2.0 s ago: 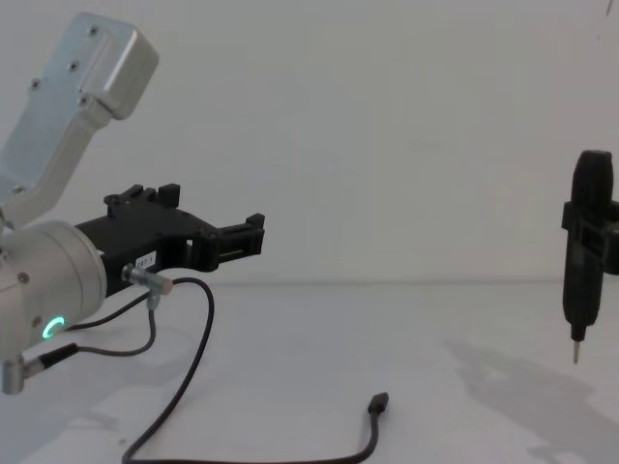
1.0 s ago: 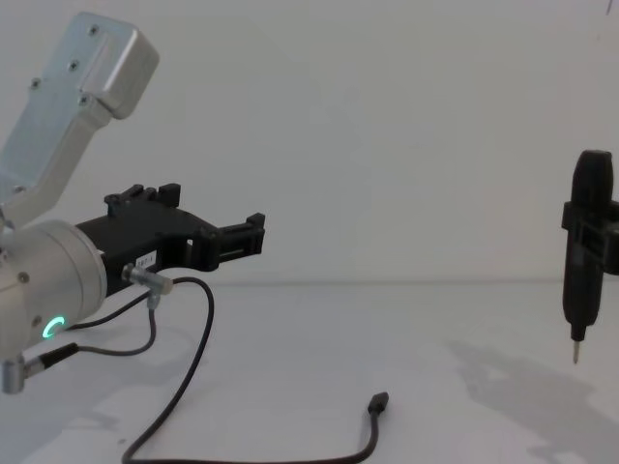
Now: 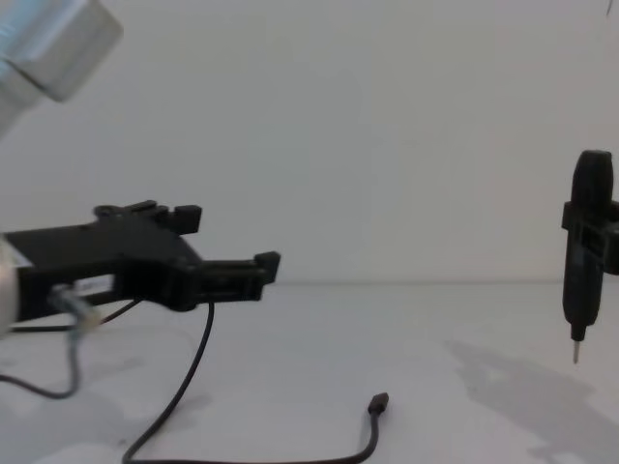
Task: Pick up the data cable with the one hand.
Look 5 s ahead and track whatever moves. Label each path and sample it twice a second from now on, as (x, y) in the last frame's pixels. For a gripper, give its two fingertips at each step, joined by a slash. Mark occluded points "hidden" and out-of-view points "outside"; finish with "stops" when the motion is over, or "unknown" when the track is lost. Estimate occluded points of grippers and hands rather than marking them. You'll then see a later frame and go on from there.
black data cable: (187, 383) (187, 383) (187, 383) (187, 383) (187, 383) (187, 383) (182, 379) (178, 376) (176, 374) (180, 373) (204, 354)
left gripper: (194, 218)/(274, 266) (196, 247)/(268, 311) (198, 276)/(262, 357) (203, 307)/(261, 400) (221, 346)/(277, 432) (240, 384)/(294, 462) (255, 402)/(291, 457) (270, 421)/(288, 451) (279, 432)/(286, 447) (284, 421)/(292, 437) (327, 370)/(335, 386)

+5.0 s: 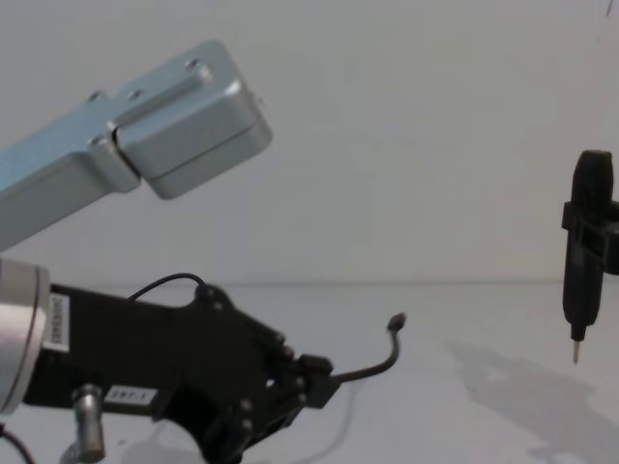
black data cable: (204, 354) (259, 333) (305, 312) (310, 312) (292, 325) (274, 339) (268, 343) stops
black test pen: (586, 246) (587, 245) (594, 223) (602, 196) (607, 177) (612, 158) (581, 148) (553, 138) (541, 134) (541, 135) (545, 137)
left gripper: (327, 370)/(335, 386) (415, 322)/(422, 339) (486, 287)/(493, 305) (491, 290)/(497, 307) (460, 310)/(466, 328) (429, 330)/(434, 349) (419, 336)/(424, 354) stops
right gripper: (567, 217)/(589, 213) (567, 215)/(590, 211) (574, 193)/(596, 190) (583, 165)/(605, 164) (590, 143)/(611, 144) (597, 120)/(617, 123) (567, 108)/(586, 112) (537, 98)/(556, 102) (524, 93)/(543, 98) (525, 94)/(543, 99) (528, 96)/(547, 101)

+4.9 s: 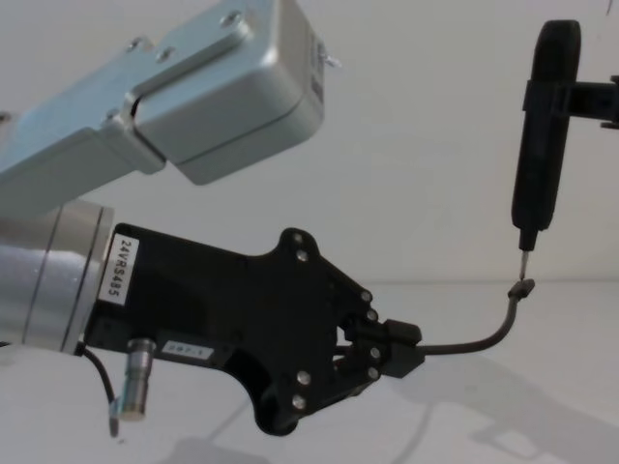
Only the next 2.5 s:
black test pen: (544, 136) (549, 139) (553, 140) (554, 147) (552, 155) (551, 158)
right gripper: (527, 96)/(545, 101) (533, 98)/(552, 103) (537, 100)/(555, 104) (537, 108)/(556, 112) (536, 116)/(554, 120) (535, 119)/(553, 123)

